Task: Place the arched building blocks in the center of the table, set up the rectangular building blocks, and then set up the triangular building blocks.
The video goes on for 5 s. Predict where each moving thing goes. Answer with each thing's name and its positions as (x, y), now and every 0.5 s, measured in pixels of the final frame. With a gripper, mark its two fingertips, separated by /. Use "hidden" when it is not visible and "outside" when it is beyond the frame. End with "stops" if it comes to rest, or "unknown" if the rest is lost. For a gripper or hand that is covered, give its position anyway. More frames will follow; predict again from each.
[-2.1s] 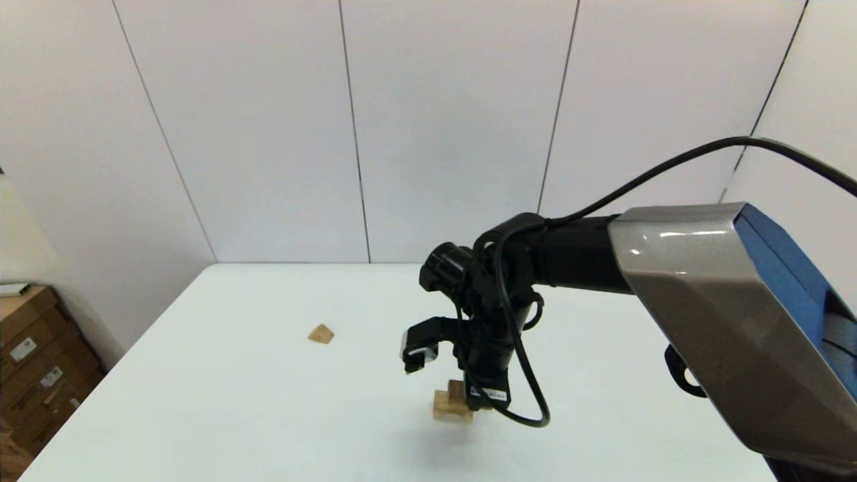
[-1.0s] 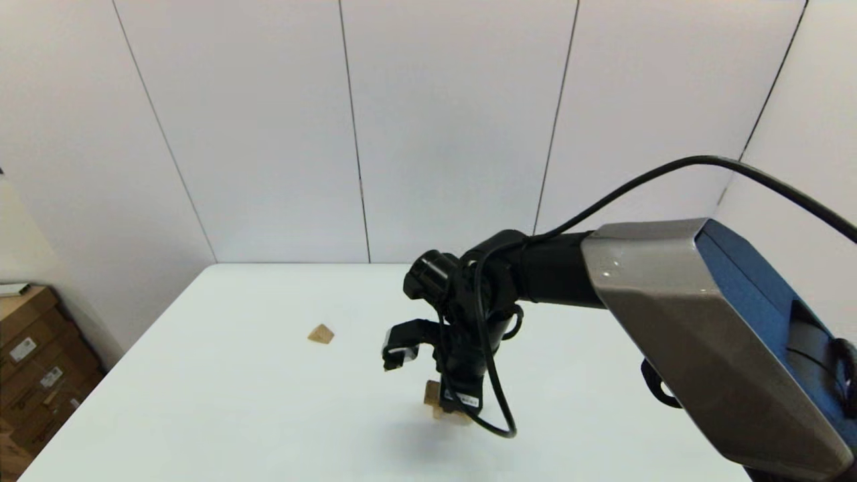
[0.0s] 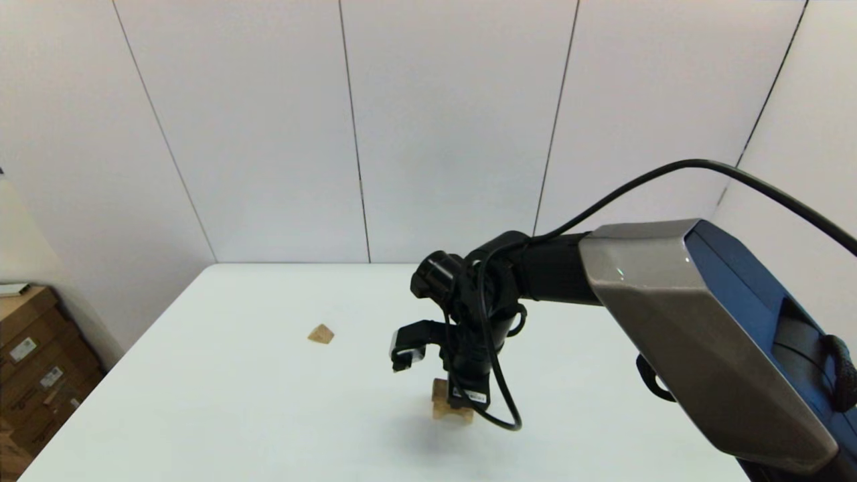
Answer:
robot's right gripper: (455, 399)/(456, 385) (456, 398)/(457, 385) (457, 400)/(457, 387) (457, 401)/(458, 387) (457, 401)/(457, 387) (457, 401)/(458, 387) (457, 416)/(458, 374) (463, 387)/(470, 333) (514, 344)/(533, 284) (649, 381)/(668, 304) outside/(838, 395)

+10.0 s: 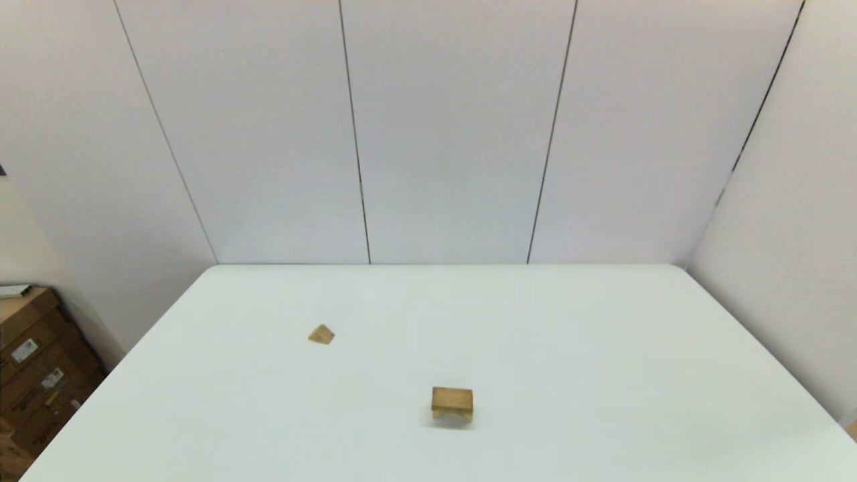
robot's left gripper: outside outside outside outside outside/(46, 388) (98, 276)/(179, 293) (191, 267)/(250, 280) (234, 285)/(284, 297) (248, 304)/(288, 325) (268, 300)/(283, 338) (283, 306)/(271, 351)

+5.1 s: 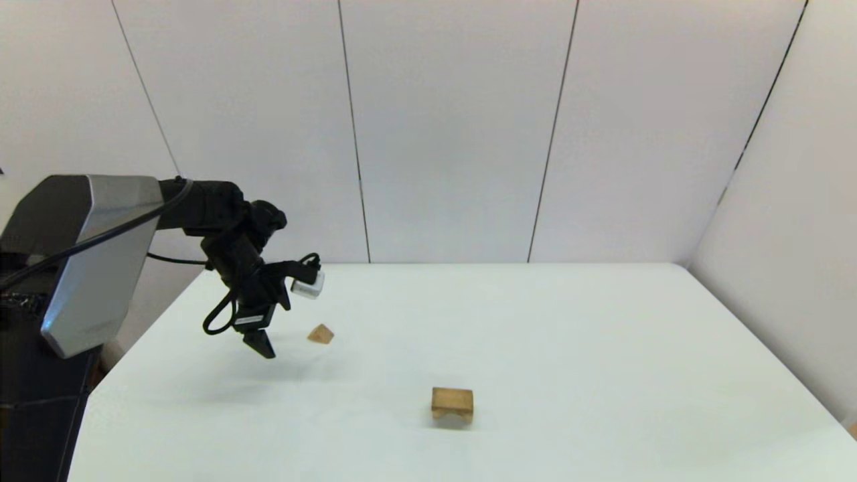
robot's left gripper: (286, 310)/(273, 354) (303, 320)/(289, 365) (313, 318)/(298, 363) (319, 314)/(307, 358) (319, 320)/(308, 364) (318, 322)/(306, 366) (317, 322)/(306, 366) (318, 324)/(306, 367) (318, 324)/(306, 367) (315, 334)/(309, 355) (313, 342)/(311, 350)

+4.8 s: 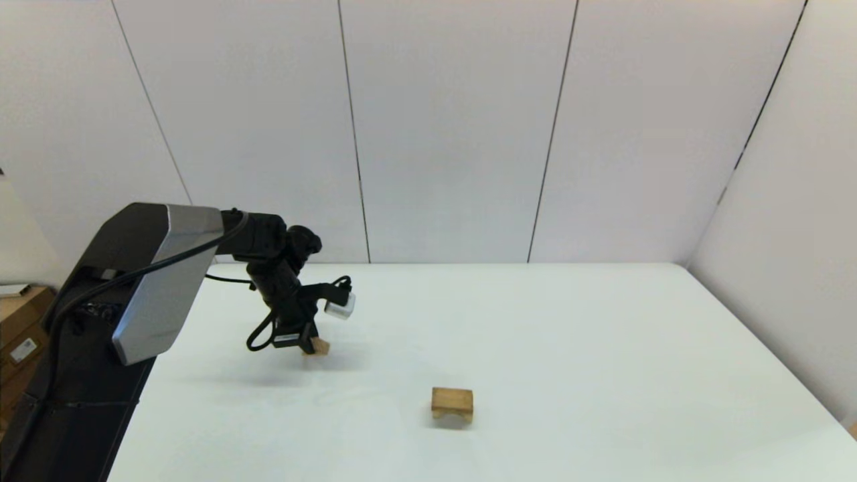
triangular wooden block: (316, 347) (313, 332) (329, 324) (383, 344) (421, 376) (445, 393) stops
robot's left gripper: (314, 342)/(312, 351) (311, 330)/(310, 338) (325, 315)/(323, 325) (381, 333)/(380, 344) (421, 374)/(421, 386) (442, 388)/(443, 400) (454, 384)/(454, 396) (450, 384)/(451, 396) stops

